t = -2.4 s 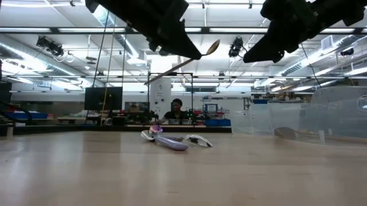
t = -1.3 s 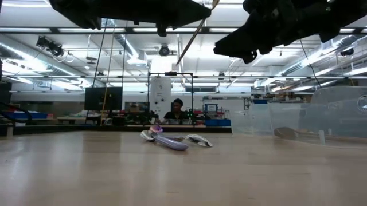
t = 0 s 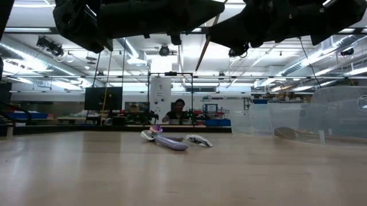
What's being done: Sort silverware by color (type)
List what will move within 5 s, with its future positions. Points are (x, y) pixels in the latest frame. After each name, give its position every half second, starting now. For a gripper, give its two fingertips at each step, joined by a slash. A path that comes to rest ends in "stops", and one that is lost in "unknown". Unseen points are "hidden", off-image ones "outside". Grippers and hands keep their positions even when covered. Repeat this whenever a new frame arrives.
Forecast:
gold spoon: (213, 27) (213, 33) (217, 42) (238, 52) (268, 58) (302, 74) (327, 97) (323, 112) (319, 126) (317, 135) (317, 135)
robot's left gripper: (223, 8)/(224, 7) (224, 16)/(224, 16) (220, 33)/(224, 29) (209, 66)/(216, 59) (197, 91)/(204, 87) (195, 94)/(202, 90) (194, 95)/(201, 92) (188, 104)/(196, 100) (178, 109)/(186, 104) (164, 122)/(171, 120) (157, 120)/(167, 120)
robot's right gripper: (209, 31)/(207, 38) (208, 33)/(208, 34) (211, 46)/(211, 47) (232, 57)/(231, 58) (265, 64)/(264, 65) (304, 79)/(304, 81) (344, 107)/(345, 108) (349, 114)/(350, 117) (318, 92)/(316, 99) (265, 72)/(263, 81) (250, 80)/(250, 88)

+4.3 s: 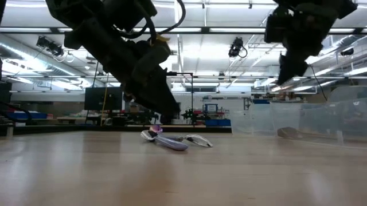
robot's left gripper: (171, 115)/(179, 112) (158, 126)/(168, 124) (154, 117)/(164, 118) (150, 118)/(161, 118) (147, 130)/(158, 131) (136, 137)/(144, 139) (138, 132)/(143, 132) (151, 126)/(164, 125) (151, 136)/(158, 138) (151, 137)/(152, 137) (161, 126)/(161, 126)
robot's right gripper: (282, 77)/(280, 85) (255, 78)/(255, 85) (241, 85)/(240, 93) (228, 92)/(226, 100) (234, 87)/(229, 96) (239, 88)/(233, 97) (237, 89)/(232, 97) (236, 86)/(230, 95) (235, 85)/(230, 94) (236, 87)/(231, 95) (237, 89)/(232, 97)

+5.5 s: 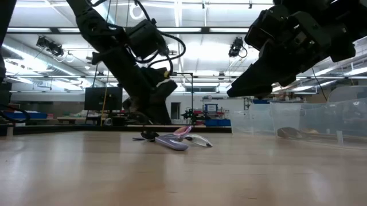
iridescent pink spoon: (164, 134) (159, 135) (160, 135) (165, 120) (182, 101) (194, 80) (202, 59) (210, 38) (215, 34) (220, 31) (225, 32)
robot's left gripper: (165, 123)/(170, 123) (165, 137)/(171, 138) (163, 142)/(164, 142) (176, 119)/(177, 119) (189, 103)/(190, 103) (203, 81)/(203, 80) (214, 57)/(215, 56) (215, 33)/(216, 32) (228, 7)/(229, 6) (232, 9)/(232, 8) (232, 21)/(233, 19)
robot's right gripper: (233, 88)/(228, 95) (233, 88)/(228, 95) (234, 90)/(229, 97) (235, 99)/(231, 105) (228, 90)/(227, 96) (231, 80)/(231, 87) (225, 69)/(226, 78) (214, 44)/(215, 54) (214, 29)/(212, 36) (214, 24)/(213, 27) (215, 37)/(215, 38)

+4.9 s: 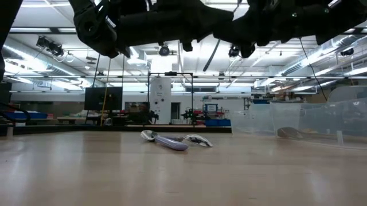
iridescent pink spoon: (224, 29) (236, 42) (251, 56) (267, 68) (282, 80) (291, 88) (296, 93) (285, 107) (271, 124) (265, 131) (265, 131)
robot's left gripper: (232, 16)/(233, 14) (222, 36)/(226, 29) (204, 66)/(209, 59) (201, 74)/(206, 67) (201, 75)/(206, 68) (201, 76)/(206, 69) (201, 76)/(206, 69) (201, 76)/(206, 69) (201, 76)/(206, 69) (200, 77)/(204, 70) (194, 83)/(197, 77)
robot's right gripper: (215, 33)/(214, 34) (226, 48)/(225, 50) (243, 70)/(243, 71) (262, 80)/(263, 81) (285, 93)/(286, 93) (296, 98)/(297, 97) (302, 104)/(303, 104) (301, 94)/(302, 93) (299, 99)/(300, 98) (303, 110)/(304, 109) (294, 108)/(298, 106)

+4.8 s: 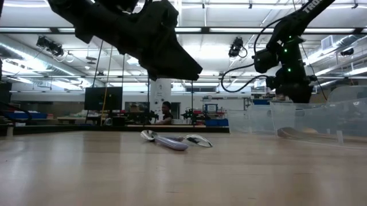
iridescent pink spoon: (265, 131) (264, 131) (262, 131) (254, 131) (244, 132) (243, 132) (242, 132) (239, 132) (235, 132) stops
clear plastic bin: (259, 119) (259, 119) (256, 119) (247, 119) (238, 120) (237, 120) (237, 120) (233, 120) (230, 120) stops
dark gray bin: (315, 120) (315, 120) (311, 120) (299, 120) (290, 120) (289, 120) (288, 120) (285, 120) (281, 120) stops
robot's left gripper: (197, 78)/(201, 71) (193, 84)/(196, 78) (189, 90)/(191, 84) (185, 92)/(186, 87) (179, 84)/(179, 78) (179, 84)/(179, 79) (185, 82)/(186, 81) (185, 79)/(183, 81) (185, 79)/(182, 82) (182, 83)/(178, 87) (174, 98)/(173, 98)
robot's right gripper: (302, 112)/(305, 110) (286, 109)/(289, 108) (288, 126)/(292, 126) (276, 127)/(281, 128) (266, 119)/(270, 120) (271, 116)/(276, 116) (272, 121)/(275, 121) (270, 117)/(270, 117) (281, 112)/(282, 112) (275, 112)/(281, 112) (252, 94)/(257, 95)

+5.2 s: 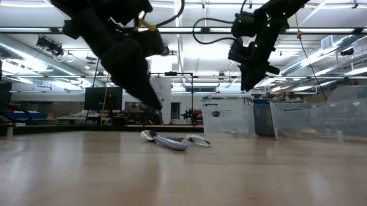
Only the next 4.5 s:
copper-colored fork: hidden hidden hidden hidden hidden hidden hidden hidden (9, 140) (27, 136)
robot's left gripper: (160, 109)/(160, 107) (111, 125)/(114, 120) (84, 114)/(93, 108) (74, 100)/(84, 95) outside outside outside outside outside outside
robot's right gripper: (242, 90)/(247, 91) (219, 73)/(222, 74) (209, 69)/(211, 70) (211, 70)/(211, 71) (210, 63)/(209, 65) (210, 59)/(209, 62) (210, 53)/(208, 56) (212, 50)/(210, 53) (212, 50)/(209, 53) (209, 51)/(208, 54)

